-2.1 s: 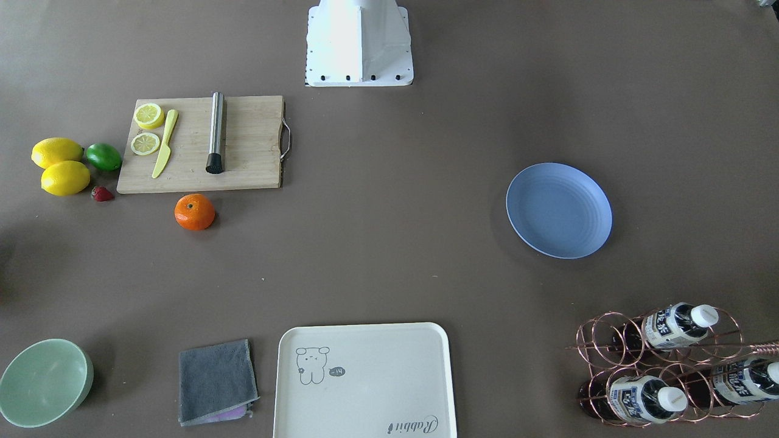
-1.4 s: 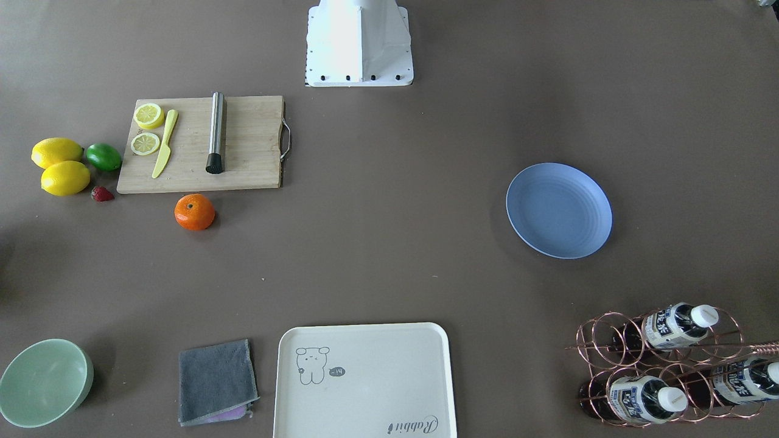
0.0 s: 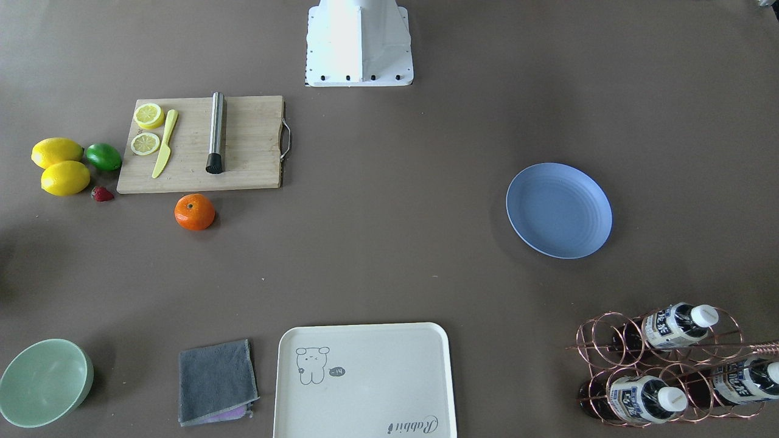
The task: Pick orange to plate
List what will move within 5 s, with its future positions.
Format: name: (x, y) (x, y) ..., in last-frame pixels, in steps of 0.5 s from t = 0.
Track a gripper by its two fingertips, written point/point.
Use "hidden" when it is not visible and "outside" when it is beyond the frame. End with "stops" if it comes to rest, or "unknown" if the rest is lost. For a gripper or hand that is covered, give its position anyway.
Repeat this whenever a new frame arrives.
blue plate: (559, 211) (559, 211) (559, 211) (559, 211) (559, 211) (552, 210) (517, 205) (438, 194) (404, 177) (369, 161) (359, 157)
robot's left gripper: outside outside (730, 170)/(688, 164) (633, 194)/(597, 192) (625, 210)/(593, 208) (605, 211)/(600, 211) (575, 203)/(573, 203) (476, 181)/(474, 181) (416, 155)/(414, 155) (409, 150)/(407, 150) (408, 149)/(407, 149)
robot's right gripper: outside outside outside outside outside outside outside (79, 177)/(28, 185) (175, 189)/(129, 195) (201, 202)/(155, 207) (213, 209)/(170, 213)

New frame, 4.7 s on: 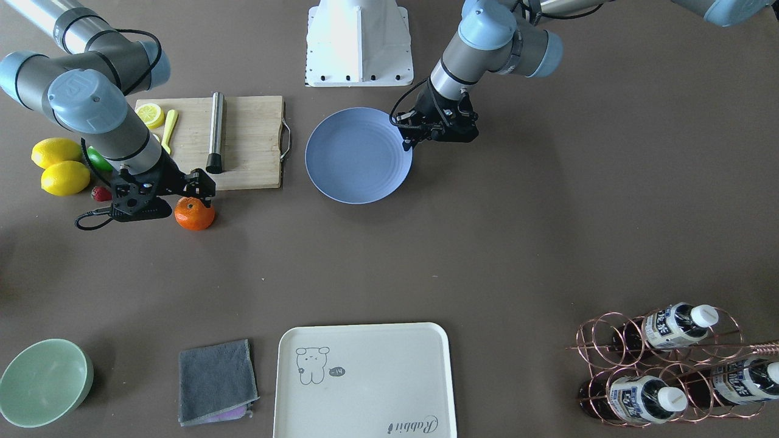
orange: (195, 212) (204, 206) (214, 200) (224, 195) (286, 166) (346, 139) (353, 149) stops
robot's left gripper: (409, 149)/(407, 149) (409, 149)/(407, 149) (412, 150)/(409, 150) (425, 150)/(400, 149) (446, 155)/(420, 155) (483, 163)/(454, 162) (483, 162)/(454, 161) (482, 161)/(454, 160) (483, 162)/(455, 160) (538, 175)/(507, 172) (695, 173)/(657, 166)
robot's right gripper: (206, 206)/(162, 211) (214, 209)/(171, 213) (215, 209)/(181, 213) (243, 190)/(208, 196) (329, 158)/(295, 160) (366, 138)/(334, 140) (370, 149)/(339, 150) (370, 153)/(340, 154) (378, 151)/(339, 153) (337, 156)/(295, 157) (162, 174)/(111, 178)

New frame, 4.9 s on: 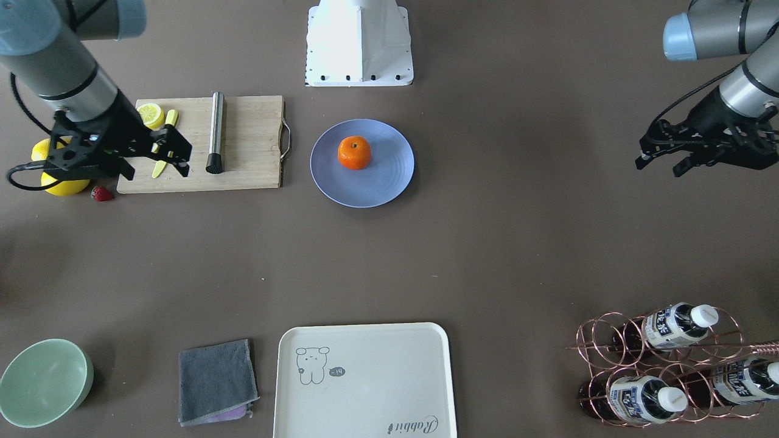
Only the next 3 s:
robot's left gripper: (673, 174)/(639, 168) outside/(765, 157) outside outside outside stops
robot's right gripper: (188, 173)/(137, 177) outside outside outside stops

